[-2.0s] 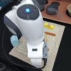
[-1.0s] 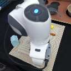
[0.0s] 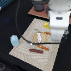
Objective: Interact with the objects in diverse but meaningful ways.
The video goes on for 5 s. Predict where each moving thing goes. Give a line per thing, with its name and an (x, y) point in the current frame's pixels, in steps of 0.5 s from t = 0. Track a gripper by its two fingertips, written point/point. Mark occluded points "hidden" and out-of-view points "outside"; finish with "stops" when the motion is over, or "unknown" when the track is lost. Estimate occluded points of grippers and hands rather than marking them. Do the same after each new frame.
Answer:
robot gripper: (54, 41)/(55, 31) (61, 33)/(62, 24) (60, 29)/(63, 21) (57, 26)/(62, 19) (55, 23)/(61, 17) (53, 23)/(60, 17) (50, 24)/(56, 19) (48, 26)/(54, 20) (47, 27)/(52, 22) (46, 28)/(51, 23) (47, 28)/(50, 25)

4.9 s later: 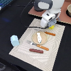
yellow toy butter box: (49, 26) (51, 25) (57, 19) (59, 13) (53, 16) (46, 18) (38, 25) (37, 25) stops
robot gripper: (47, 28)/(50, 25) (49, 26)/(52, 24) (55, 20)/(58, 18) (56, 15)/(59, 12) (50, 17)/(53, 14) (44, 20)/(47, 17) (36, 26)/(39, 24) (33, 27)/(38, 23) (33, 24)/(40, 19) (31, 19)/(38, 14) (27, 17)/(34, 12)

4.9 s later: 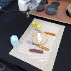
robot gripper: (28, 17)/(35, 12) (23, 18)/(31, 13) (17, 23)/(25, 16) (11, 28)/(18, 19) (12, 34)/(16, 25) (13, 39)/(16, 30) (15, 41)/(17, 32) (14, 44)/(16, 34) (12, 46)/(15, 36) (13, 46)/(15, 37) (13, 46)/(15, 37)

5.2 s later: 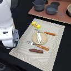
light blue toy milk carton: (15, 41) (15, 41) (15, 41) (16, 39) (20, 33) (26, 25) (29, 23) (29, 27) (29, 30) (30, 31) (30, 31)
robot gripper: (13, 46)/(15, 38) (15, 45)/(17, 36) (16, 45)/(17, 37) (17, 42)/(17, 36) (21, 35)/(21, 29) (28, 27)/(25, 22) (32, 25)/(28, 20) (31, 28)/(28, 24) (32, 31)/(27, 27) (33, 32)/(27, 25) (36, 26)/(29, 20)

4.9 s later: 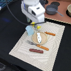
yellow toy butter box: (36, 25) (36, 25) (36, 25) (36, 25) (36, 25) (36, 25) (36, 25) (37, 25) (37, 24) (37, 18) (32, 10)
robot gripper: (36, 28)/(29, 22) (39, 19)/(32, 12) (36, 19)/(37, 11) (35, 20)/(39, 14) (34, 22)/(42, 17) (34, 24)/(42, 20) (33, 27)/(41, 23) (34, 26)/(38, 24) (35, 25)/(38, 23) (36, 19)/(39, 17) (30, 11)/(35, 9)

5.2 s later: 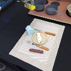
yellow toy butter box: (30, 7) (22, 9) (15, 16) (14, 27) (18, 37) (22, 46) (23, 50) (23, 51) (23, 51) (23, 51) hidden
robot gripper: (28, 8)/(32, 5) (19, 11)/(25, 8) (11, 18)/(18, 15) (10, 29)/(17, 25) (14, 39)/(21, 35) (18, 48)/(24, 44) (19, 52)/(26, 47) (17, 54)/(27, 47) (18, 54)/(29, 47) (21, 52)/(32, 42) (23, 51)/(31, 39)

